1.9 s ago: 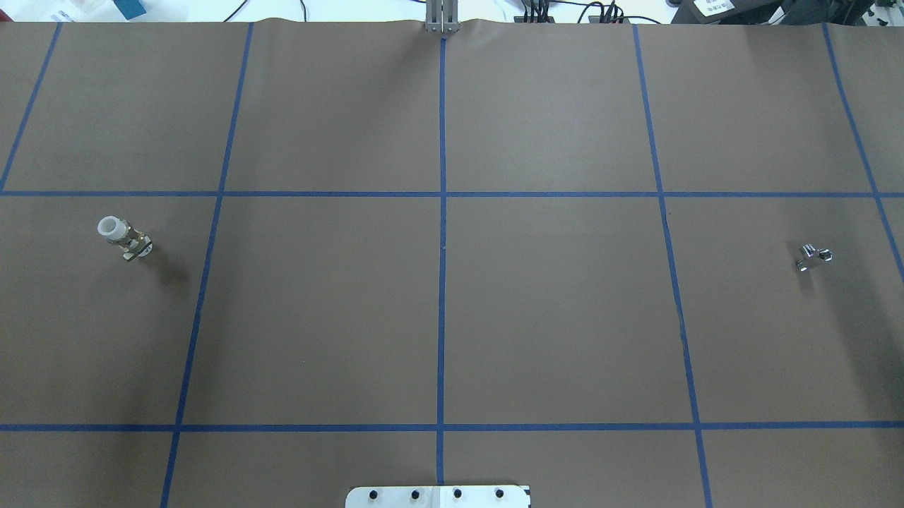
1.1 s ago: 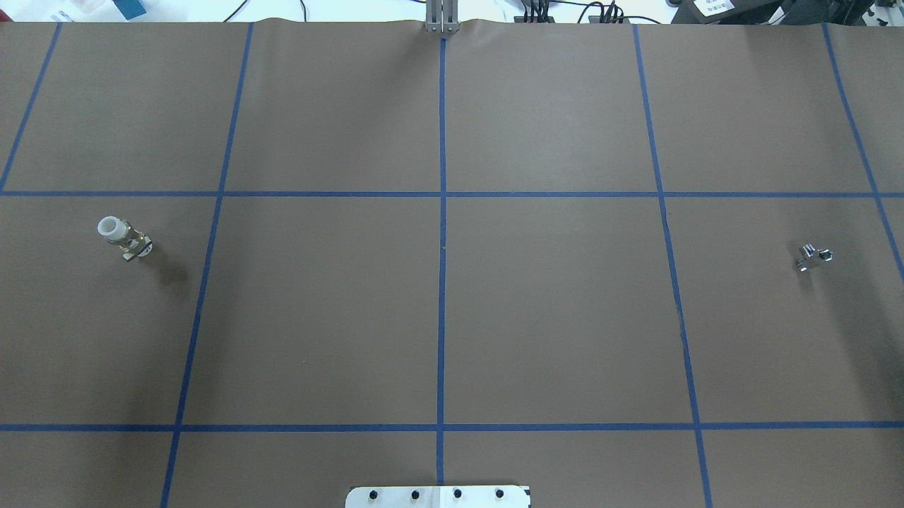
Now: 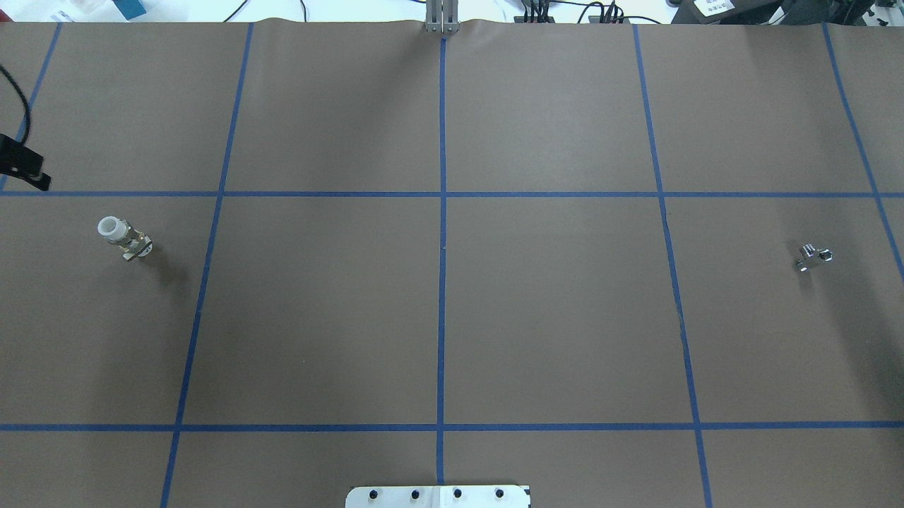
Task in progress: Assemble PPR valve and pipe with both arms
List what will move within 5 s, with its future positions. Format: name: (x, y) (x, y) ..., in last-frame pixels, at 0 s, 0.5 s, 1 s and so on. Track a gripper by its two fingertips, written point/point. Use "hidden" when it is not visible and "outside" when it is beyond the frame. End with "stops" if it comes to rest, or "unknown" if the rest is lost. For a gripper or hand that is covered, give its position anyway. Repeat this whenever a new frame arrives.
white and brass PPR valve: (126, 238) (126, 238) (126, 238) (126, 238) (126, 238) (136, 230) (175, 208) (307, 194) (426, 193) (447, 215) (447, 222)
robot's left gripper: (4, 190)/(66, 191) (76, 208)/(133, 210) (87, 219)/(141, 221) (87, 226)/(139, 228) (102, 230)/(132, 231) (105, 231)/(131, 231) (151, 198)/(180, 198) (281, 178)/(311, 176) (403, 186)/(431, 184) (428, 206)/(454, 205) (428, 216)/(453, 216)

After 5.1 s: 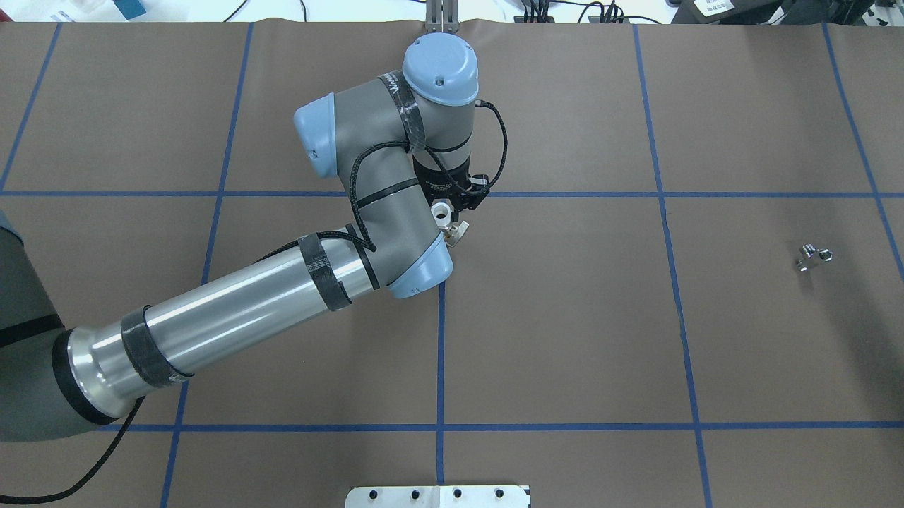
small chrome pipe fitting: (812, 257) (812, 257) (812, 257) (812, 257) (812, 257) (812, 257) (812, 257) (812, 257) (812, 256) (817, 248) (822, 240)
robot's left gripper: (428, 216)/(452, 216) (420, 218)/(456, 217) (409, 203)/(462, 201) (303, 159)/(364, 160) (197, 142)/(258, 150) stops
robot's right gripper: outside outside outside (889, 183)/outside (816, 202)/(865, 197) (791, 228)/(838, 222) (792, 247)/(835, 237) (783, 259)/(820, 249) (786, 265)/(817, 256) (789, 265)/(815, 257) (794, 263)/(809, 258)

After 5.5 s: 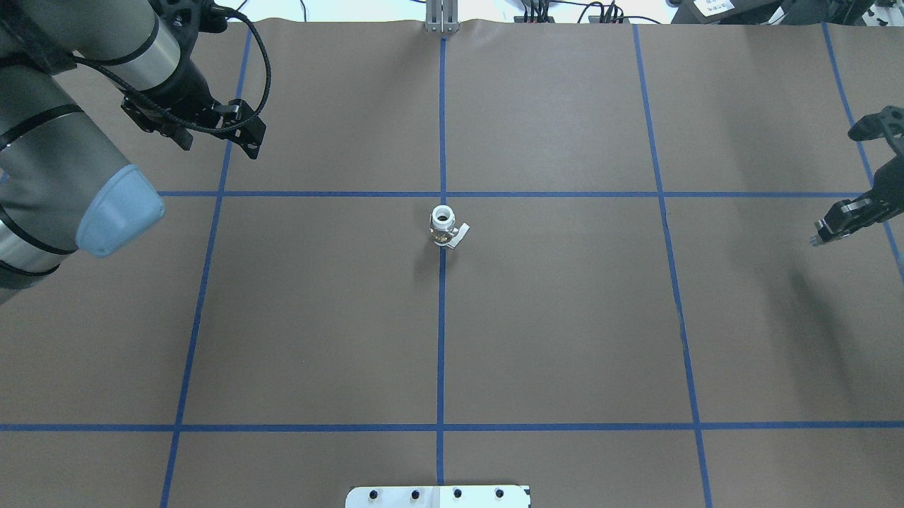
small chrome pipe fitting: (826, 231) (722, 166) (626, 106) hidden hidden hidden hidden hidden hidden hidden hidden
robot's left gripper: (193, 145)/(254, 154) (173, 145)/(233, 157) (84, 136)/(141, 153) (59, 147)/(115, 165) stops
robot's right gripper: (808, 238)/(822, 234) (747, 149)/(763, 148) (599, 110)/(618, 110) (461, 136)/(481, 138) (437, 178)/(456, 178) (434, 189)/(453, 189) (429, 194)/(447, 194) (430, 199)/(448, 198) (430, 203)/(448, 202) stops

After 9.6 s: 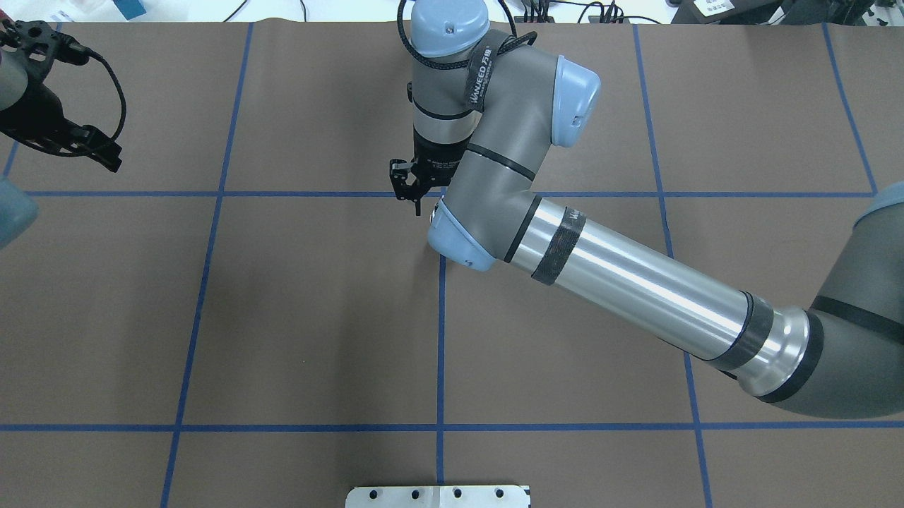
robot's left gripper: (60, 150)/(115, 167) (56, 148)/(111, 165) outside/(40, 154) outside outside outside outside stops
robot's right gripper: (409, 207)/(455, 207) (419, 143)/(480, 148) (589, 78)/(655, 76) (820, 103)/(877, 94) (900, 143)/outside outside outside outside outside outside outside

